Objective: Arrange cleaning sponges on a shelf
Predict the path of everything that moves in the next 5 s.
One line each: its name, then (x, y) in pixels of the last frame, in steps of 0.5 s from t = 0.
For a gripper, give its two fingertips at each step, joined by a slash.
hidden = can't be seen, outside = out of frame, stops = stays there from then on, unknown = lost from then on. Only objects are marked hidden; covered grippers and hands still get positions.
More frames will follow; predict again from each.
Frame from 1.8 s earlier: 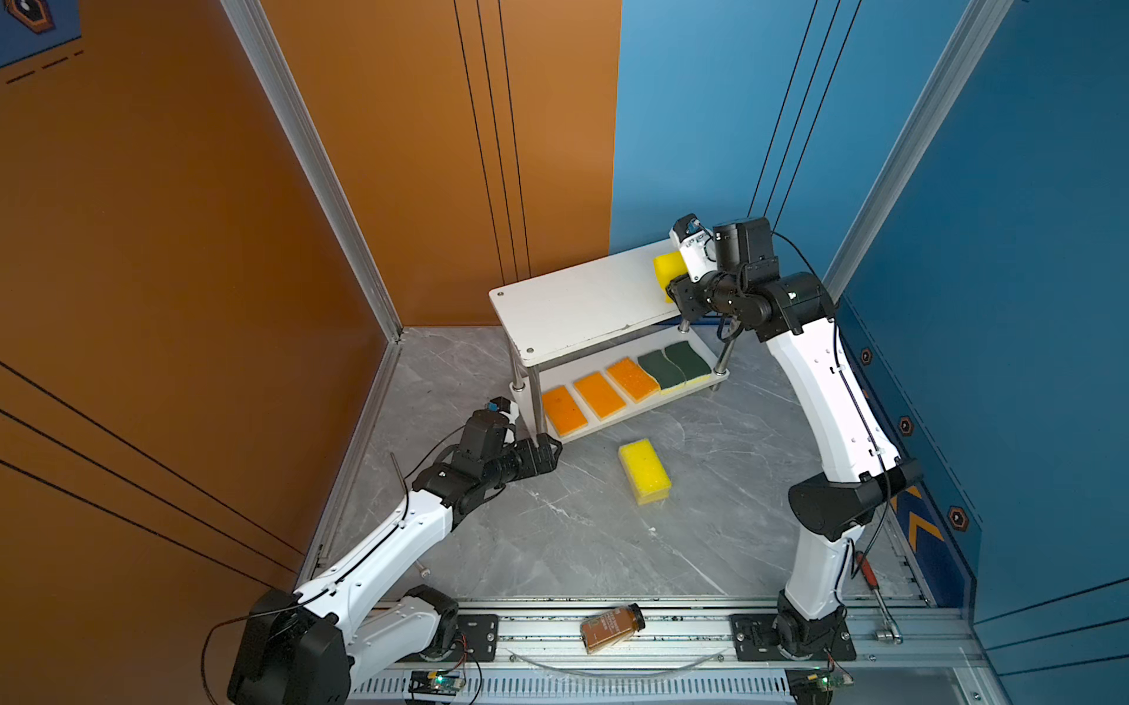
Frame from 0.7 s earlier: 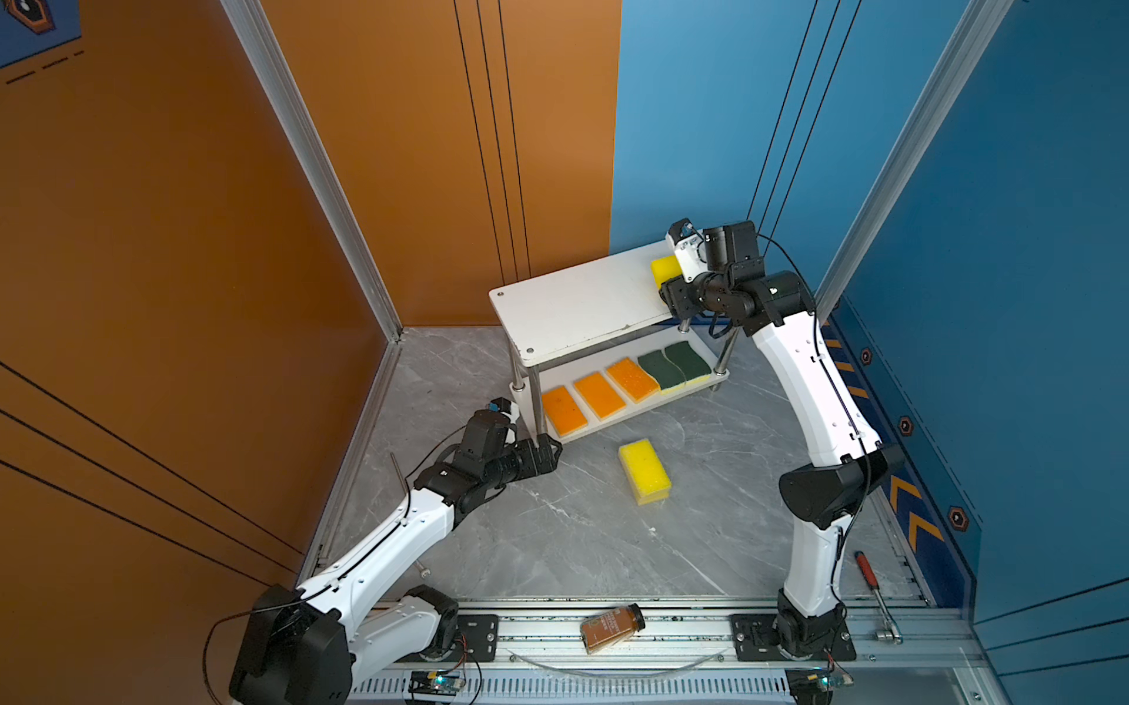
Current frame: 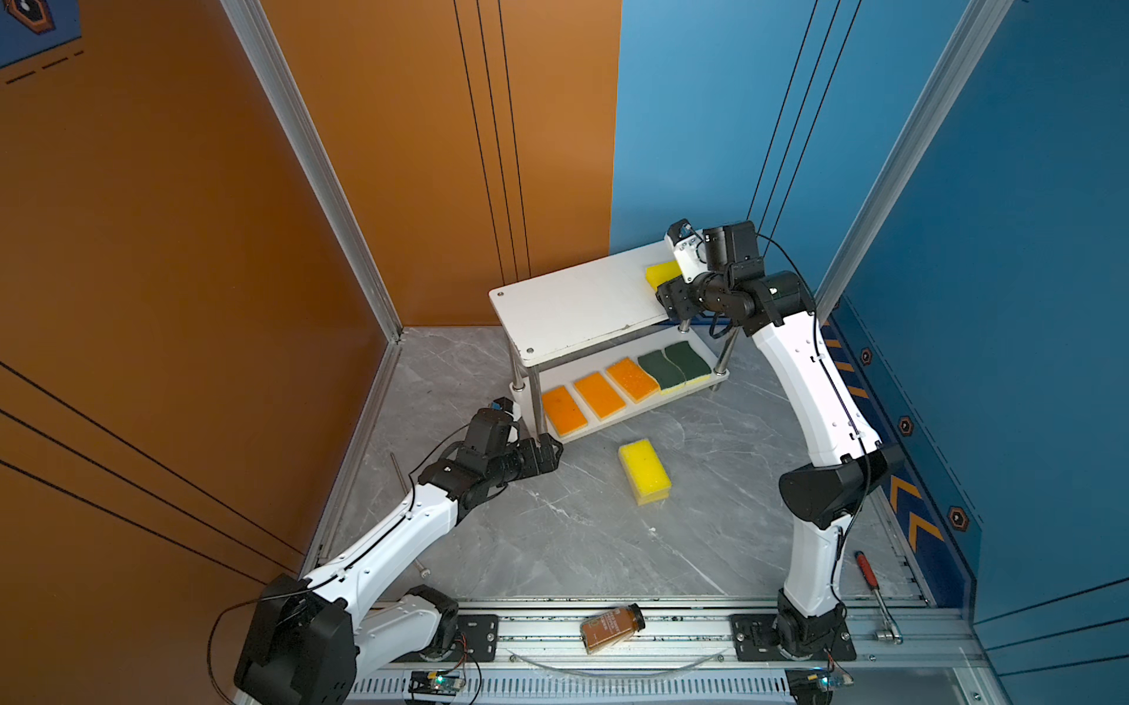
yellow sponge: (644, 467) (644, 467) (644, 467) (644, 467) (644, 467) (644, 467) (644, 467) (644, 466) (642, 453) (650, 414) (670, 360)
robot's right gripper: (660, 294)/(696, 276) (662, 294)/(703, 273) (679, 297)/(729, 273) (692, 380)/(742, 363) (662, 463)/(708, 451) (637, 476)/(680, 464) (631, 487)/(673, 472) (637, 482)/(664, 472) (638, 474)/(661, 466) (646, 435)/(670, 426) (670, 386)/(695, 376)

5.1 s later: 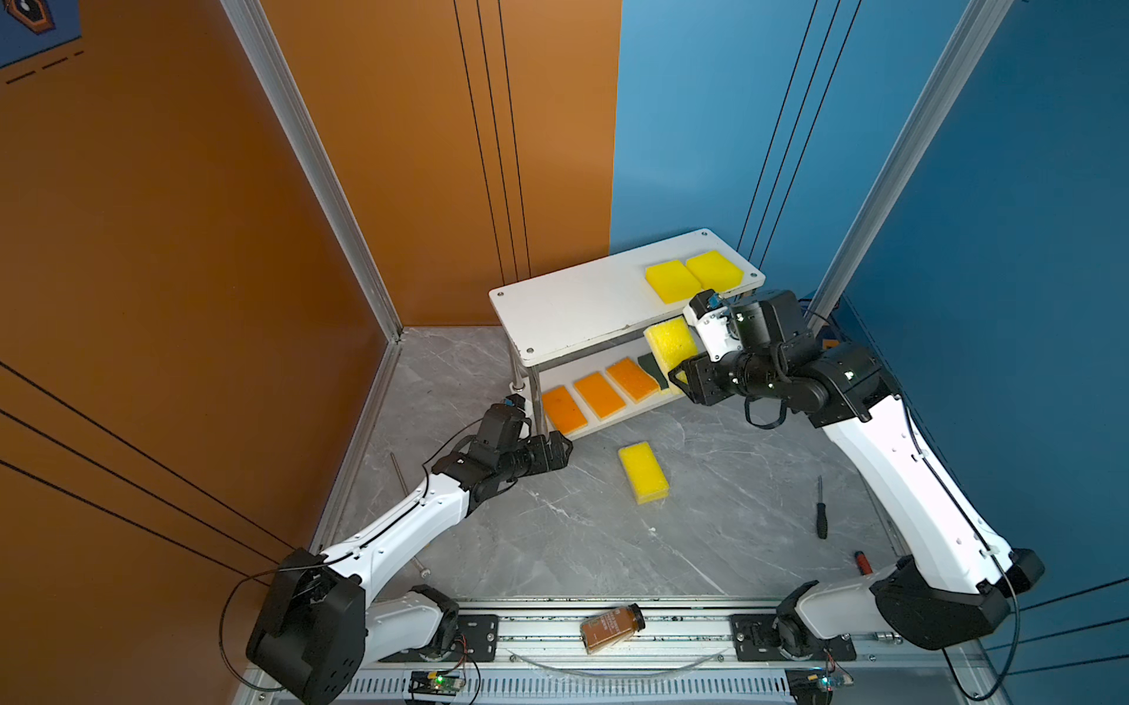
yellow sponge: (674, 349) (672, 290) (646, 282) (630, 282) (625, 285) stops
robot's right gripper: (673, 375)/(698, 364) (671, 316)/(699, 304) (643, 307)/(669, 294) (628, 306)/(654, 292) (620, 305)/(647, 291) (615, 307)/(650, 289) (617, 294)/(662, 272) (670, 342)/(723, 321) (660, 464)/(706, 455) (635, 477)/(678, 468) (623, 487)/(664, 473)

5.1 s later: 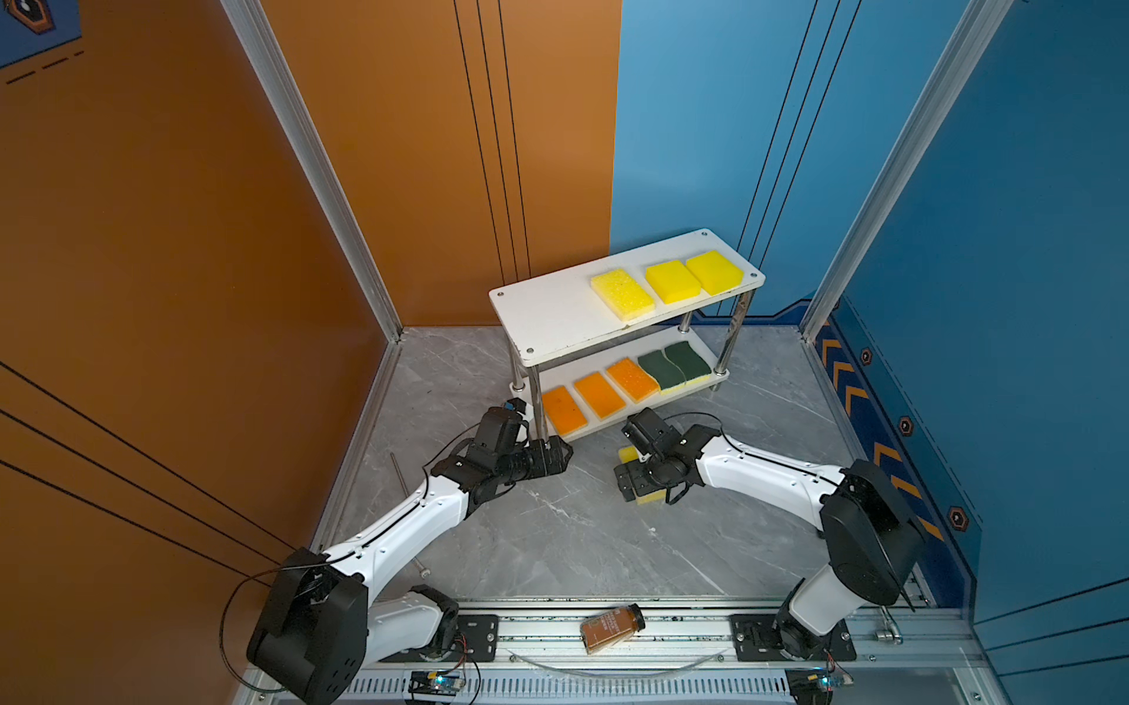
yellow sponge: (644, 471) (644, 471) (644, 471) (646, 441) (648, 409) (651, 378) (613, 341) (579, 311) (576, 303) stops
robot's right gripper: (622, 486)/(663, 472) (626, 483)/(663, 469) (630, 482)/(662, 470) (635, 479)/(658, 470) (645, 451)/(668, 444) (645, 397)/(669, 386) (621, 345)/(646, 329) (575, 333)/(598, 316) (574, 320)/(599, 304) stops

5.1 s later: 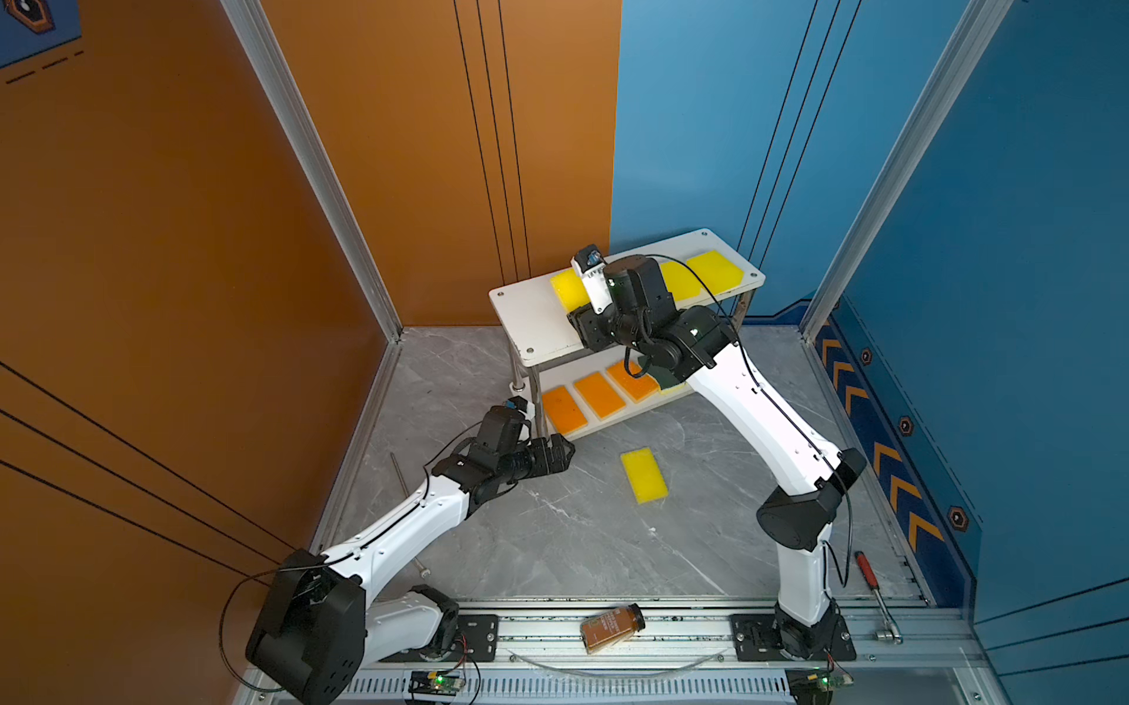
robot's right gripper: (573, 316)/(601, 300) (568, 320)/(602, 301) (570, 319)/(603, 301) (567, 321)/(607, 299) (581, 302)/(629, 275) (638, 367)/(687, 343) (647, 469)/(691, 453) (633, 487)/(674, 473) (628, 488)/(668, 474) (627, 494)/(666, 479) (623, 489)/(658, 476)

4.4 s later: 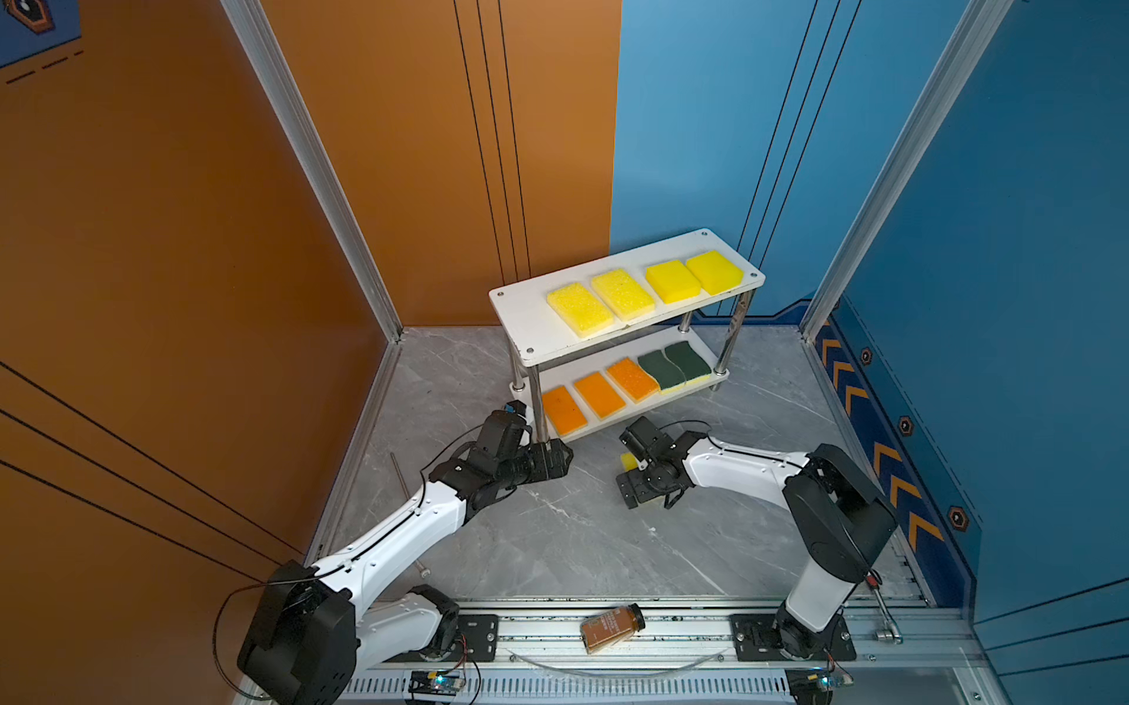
yellow sponge: (644, 476) (645, 478) (647, 480) (644, 462) (635, 414) (626, 366) (595, 347) (557, 335) (528, 325) (531, 320) (533, 314)
robot's right gripper: (627, 495)/(666, 479) (623, 490)/(659, 476) (629, 487)/(653, 478) (646, 471)/(668, 463) (652, 408)/(676, 397) (631, 377)/(653, 363) (565, 362)/(587, 347) (524, 352)/(548, 334) (526, 340)/(552, 323) (535, 325)/(563, 309) (533, 327)/(561, 311)

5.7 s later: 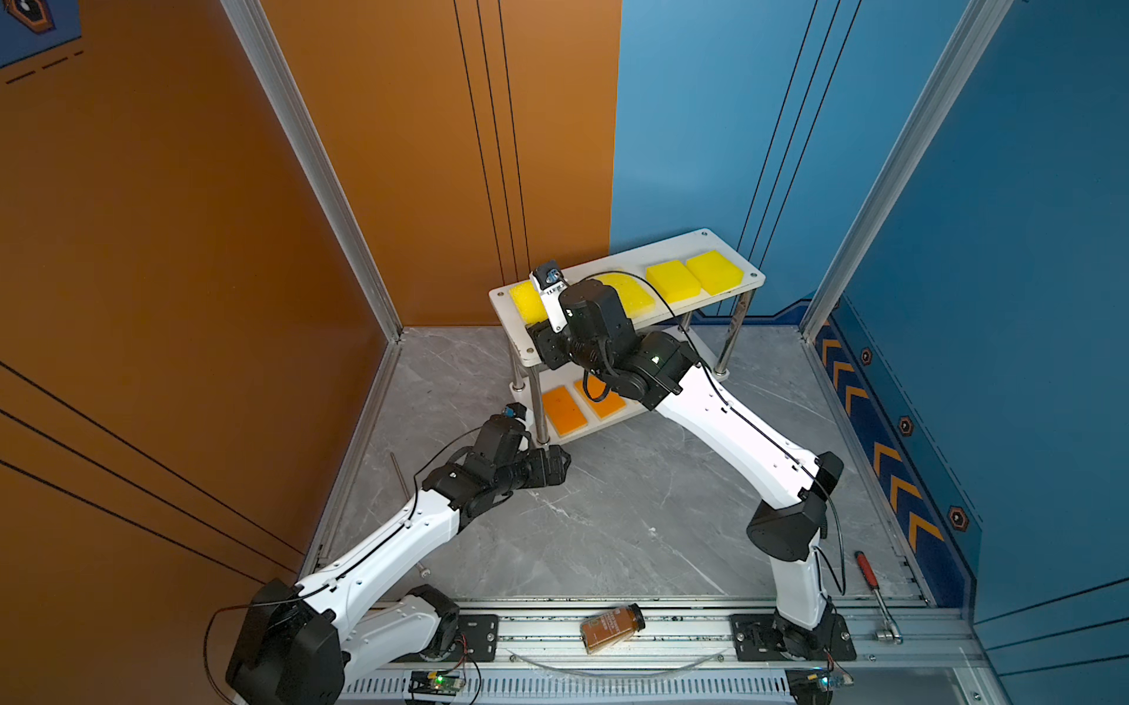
robot's left gripper: (530, 463)/(569, 459) (529, 462)/(569, 458) (529, 462)/(569, 458) (529, 463)/(569, 459) (529, 463)/(569, 459) (529, 464)/(568, 460) (529, 463)/(568, 460) (526, 462)/(566, 458) (513, 447)/(555, 445) (479, 418)/(525, 417) (459, 402)/(506, 404)
robot's right gripper: (530, 327)/(560, 310) (527, 327)/(559, 310) (528, 327)/(562, 308) (529, 326)/(564, 308) (526, 332)/(560, 313) (528, 331)/(559, 314) (525, 333)/(561, 312) (538, 322)/(582, 298) (679, 308)/(728, 299) (742, 361)/(789, 362) (726, 409)/(766, 411)

